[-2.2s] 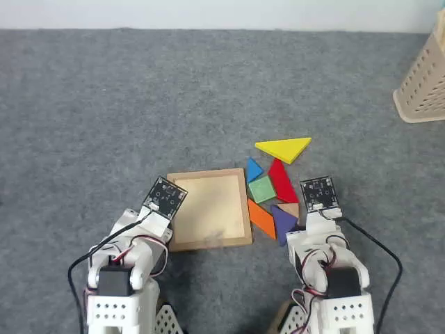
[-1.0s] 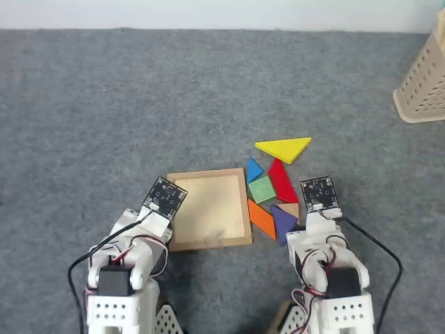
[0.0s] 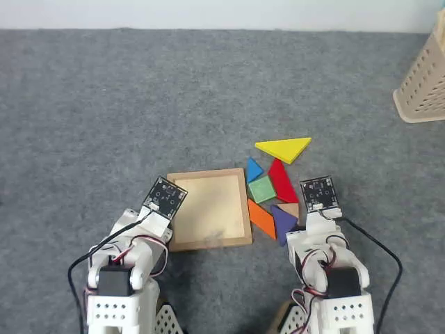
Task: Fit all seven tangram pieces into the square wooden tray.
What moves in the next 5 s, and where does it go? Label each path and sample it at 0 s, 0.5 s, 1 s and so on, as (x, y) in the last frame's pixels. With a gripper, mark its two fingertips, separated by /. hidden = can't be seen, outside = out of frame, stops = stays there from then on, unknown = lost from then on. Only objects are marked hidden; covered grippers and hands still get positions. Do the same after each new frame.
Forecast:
red large triangle: (281, 182) (281, 182) (281, 182) (281, 182) (281, 182) (281, 182) (281, 182) hidden hidden (295, 167) (298, 167)
yellow large triangle: (285, 148) (285, 148) (285, 148) (285, 148) (285, 148) (285, 148) (285, 148) (285, 146) (286, 143) (286, 140) (287, 139)
right gripper: (300, 225)/(306, 225) (300, 225)/(306, 225) (300, 225)/(306, 225) (304, 202)/(310, 201) (308, 193)/(314, 191) (297, 181)/(303, 179) (273, 168)/(280, 165) (271, 171)/(277, 168) (280, 166)/(287, 163) (290, 160)/(296, 158) (293, 162)/(299, 161)

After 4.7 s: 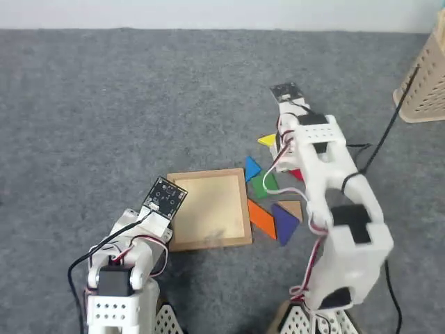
red large triangle: (295, 167) (300, 166) (305, 166) (306, 168) (307, 170) (308, 171) (308, 170) (307, 170) (306, 173) (303, 177) (248, 167)
right gripper: (289, 164)/(295, 161) (296, 161)/(302, 160) (300, 161)/(307, 160) (301, 167)/(307, 166) (301, 172)/(308, 171) (300, 176)/(308, 175) (291, 174)/(307, 171) (288, 172)/(307, 168) (300, 168)/(309, 167) (299, 167)/(308, 166) (245, 164)/(252, 159)

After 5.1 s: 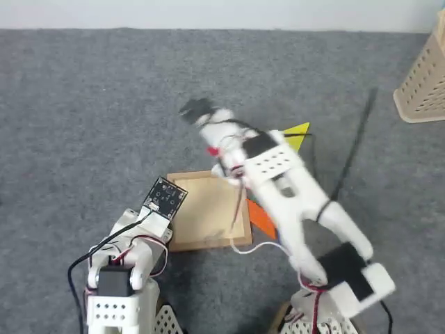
red large triangle: (234, 165) (207, 184) (209, 189) (208, 193) (206, 198) (206, 199) (208, 189) stops
yellow large triangle: (287, 139) (287, 139) (287, 139) (287, 139) (287, 139) (287, 139) (287, 139) hidden hidden hidden (293, 176)
right gripper: (232, 163)/(238, 157) (205, 186)/(209, 179) (207, 188)/(210, 180) (211, 192)/(215, 185) (216, 195)/(221, 189) (223, 194)/(228, 188) (239, 173)/(245, 169) (257, 163)/(262, 158) (275, 152)/(280, 148) (282, 149)/(286, 144) (282, 156)/(288, 153)

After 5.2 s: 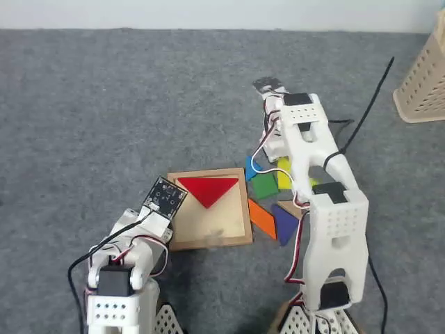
yellow large triangle: (293, 176) (294, 181) hidden hidden hidden (300, 179) (300, 177) (294, 176) (268, 171) (201, 182) (200, 193)
right gripper: (282, 161)/(289, 158) (285, 172)/(291, 169) (287, 186)/(293, 183) (293, 188)/(299, 185) (286, 184)/(298, 177) (279, 181)/(296, 172) (285, 182)/(301, 173) (288, 172)/(297, 169) (264, 161)/(272, 159) (199, 180)/(207, 177) (197, 191)/(205, 187)

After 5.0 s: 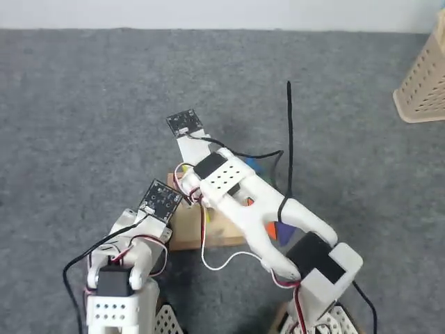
yellow large triangle: (200, 193) (200, 193) (214, 193) (218, 193) (206, 196) (208, 196) (209, 196) (204, 198) (194, 203) (187, 207) (188, 207)
right gripper: (197, 191)/(205, 187) (197, 191)/(205, 187) (210, 190)/(218, 187) (213, 190)/(222, 187) (204, 189)/(213, 186) (210, 182)/(221, 178) (217, 175)/(229, 171) (219, 180)/(230, 176) (218, 193)/(227, 190) (220, 203)/(226, 199) (230, 198)/(236, 195)

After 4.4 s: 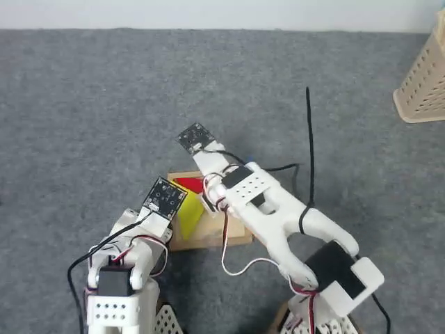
red large triangle: (205, 190) (206, 190) (207, 190) (216, 185) (225, 179) (230, 176) stops
yellow large triangle: (186, 207) (187, 207) (188, 207) (196, 203) (204, 198) (209, 195) stops
blue small triangle: (252, 168) hidden hidden hidden hidden hidden hidden (272, 159) (272, 159) hidden hidden
square wooden tray: (209, 209) (209, 209) (209, 209) (216, 204) (223, 200) (227, 197) stops
orange parallelogram: hidden hidden (261, 219) (267, 220) (273, 221) stops
right gripper: (218, 204)/(224, 200) (228, 199)/(234, 196) (238, 193)/(245, 191) (239, 187)/(245, 184) (239, 181)/(246, 178) (244, 173)/(251, 170) (266, 171)/(273, 169) (281, 190)/(288, 188) (290, 187)/(296, 185) (275, 202)/(282, 200) (281, 198)/(288, 196)

